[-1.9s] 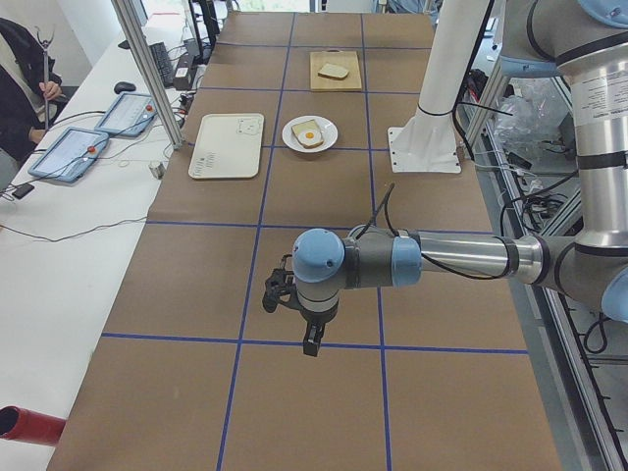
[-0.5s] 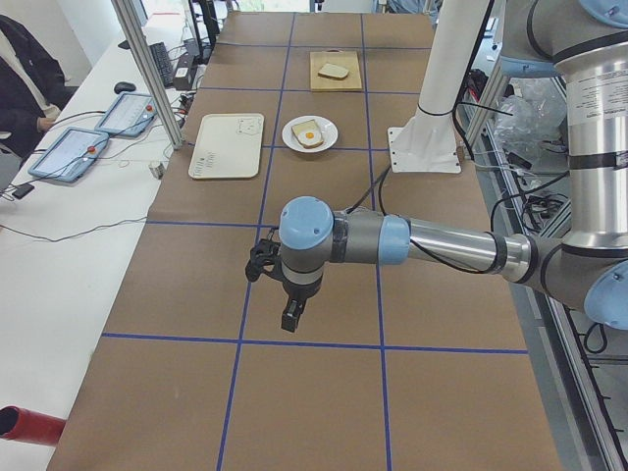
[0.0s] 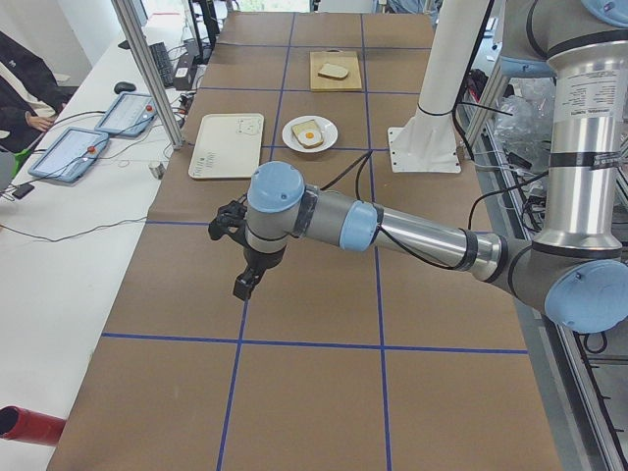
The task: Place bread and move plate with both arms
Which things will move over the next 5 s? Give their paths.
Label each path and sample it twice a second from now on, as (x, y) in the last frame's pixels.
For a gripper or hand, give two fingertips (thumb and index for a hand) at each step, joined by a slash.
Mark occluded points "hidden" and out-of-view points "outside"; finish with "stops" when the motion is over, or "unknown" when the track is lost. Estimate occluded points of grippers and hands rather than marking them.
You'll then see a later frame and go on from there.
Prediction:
plain bread slice: (334, 72) (334, 72) (334, 72) (334, 72) (334, 71) (335, 71) (337, 70) (334, 68) (326, 65) (312, 69) (296, 78)
human hand on the left: (48, 119)/(53, 124) (39, 120)/(44, 125) (31, 121)/(36, 127) (30, 121)/(35, 126) (30, 121)/(35, 126) (35, 122)/(40, 128) (41, 123)/(45, 130) stops
robot's right gripper: (315, 14)/(315, 9) (314, 36)/(317, 34) (322, 59)/(325, 54) (325, 67)/(327, 63) (327, 69)/(329, 64) (328, 68)/(328, 67) (329, 66)/(329, 65) (326, 57)/(326, 57) (317, 53)/(317, 53) (304, 53)/(304, 53) (287, 54)/(287, 54)

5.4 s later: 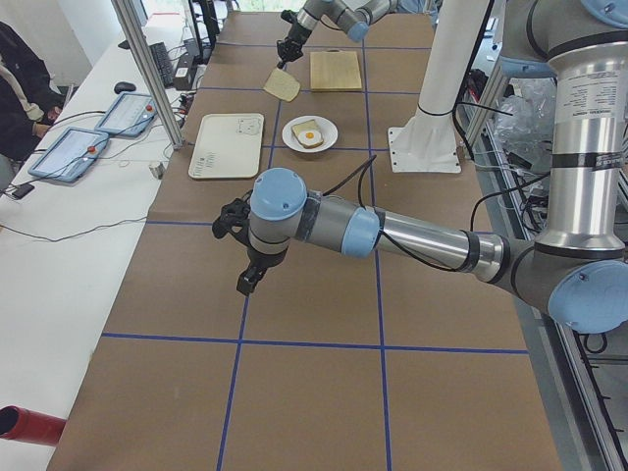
plain bread slice: (282, 85) (288, 101) (294, 116) (298, 124) (300, 126) (304, 128) (304, 128) (305, 129) hidden hidden (305, 129)
robot's left gripper: (249, 288)/(272, 259) (249, 290)/(272, 260) (250, 290)/(272, 261) (250, 290)/(272, 260) (250, 290)/(272, 260) (250, 290)/(272, 261) (251, 291)/(273, 261) (246, 277)/(270, 249) (250, 222)/(271, 197) (275, 171)/(283, 144) (309, 150)/(308, 126)
robot's right gripper: (280, 66)/(280, 66) (287, 84)/(287, 84) (295, 100)/(295, 101) (300, 110)/(300, 110) (305, 112)/(306, 113) (310, 115)/(310, 115) (309, 112)/(314, 113) (291, 90)/(303, 85) (278, 56)/(284, 45) (291, 22)/(291, 11) (317, 9)/(316, 1)

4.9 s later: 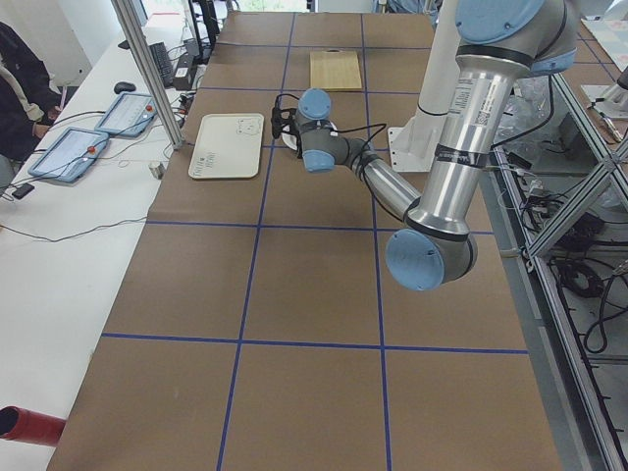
plain bread slice: hidden (305, 129) (305, 129) (305, 129) (304, 127) (304, 126) (303, 123) (303, 118) (280, 107) (258, 108) (238, 118)
white round plate: (310, 134) (310, 134) (310, 134) (310, 134) (309, 134) (308, 133) (308, 129) (308, 124) (286, 112) (264, 114) (244, 124)
toast with fried egg: hidden (308, 134) (308, 134) (308, 134) (307, 133) (306, 132) (306, 128) (306, 123) (283, 112) (261, 114) (241, 124)
human hand on the right: (51, 111)/(53, 117) (51, 111)/(53, 117) (51, 111)/(53, 117) (51, 111)/(53, 117) (51, 111)/(53, 117) (51, 111)/(53, 117) (51, 111)/(53, 117) (51, 111)/(53, 117) (51, 111)/(53, 117) (48, 104)/(50, 110) (42, 93)/(45, 99)
robot's left gripper: (300, 152)/(301, 126) (321, 152)/(319, 129) (324, 152)/(322, 136) (321, 150)/(320, 140) (317, 150)/(316, 140) (317, 152)/(315, 142) (316, 145)/(316, 143) (317, 136)/(316, 135) (306, 123)/(306, 122) (274, 122)/(274, 121) (244, 133)/(244, 132)
robot's right gripper: (311, 10)/(310, 2) (324, 8)/(323, 0) stops

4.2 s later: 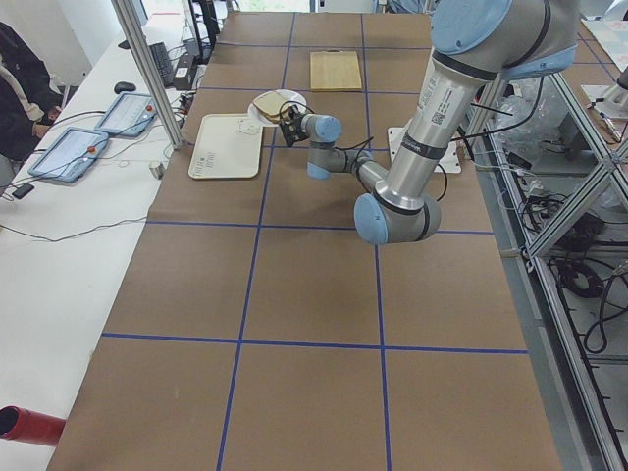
plain bread slice: (271, 102) (251, 112) (230, 122) (217, 130) (221, 132) stops
white round plate: (277, 108) (256, 118) (236, 128) (223, 136) (226, 137) stops
toast with fried egg: (274, 108) (253, 118) (233, 128) (220, 136) (224, 137) stops
human hand on the left: (45, 126)/(49, 130) (44, 126)/(48, 131) (43, 127)/(47, 132) (40, 126)/(44, 131) (31, 120)/(38, 128) (28, 115)/(36, 124) (31, 114)/(39, 121) outside outside outside outside
human hand on the right: (51, 111)/(53, 117) (45, 100)/(48, 106) (39, 89)/(43, 95) (30, 73)/(33, 79) (13, 43)/(13, 49) (8, 39)/(9, 46) (24, 75)/(28, 83) outside outside outside outside
robot's left gripper: (295, 121)/(295, 120) (261, 126)/(260, 124) (239, 137)/(238, 136) (241, 141)/(240, 139) (254, 146)/(247, 130) (269, 144)/(263, 121) (266, 166)/(271, 144) (242, 205)/(258, 189) (231, 268)/(251, 244) (259, 320)/(273, 287) (268, 327)/(280, 293)

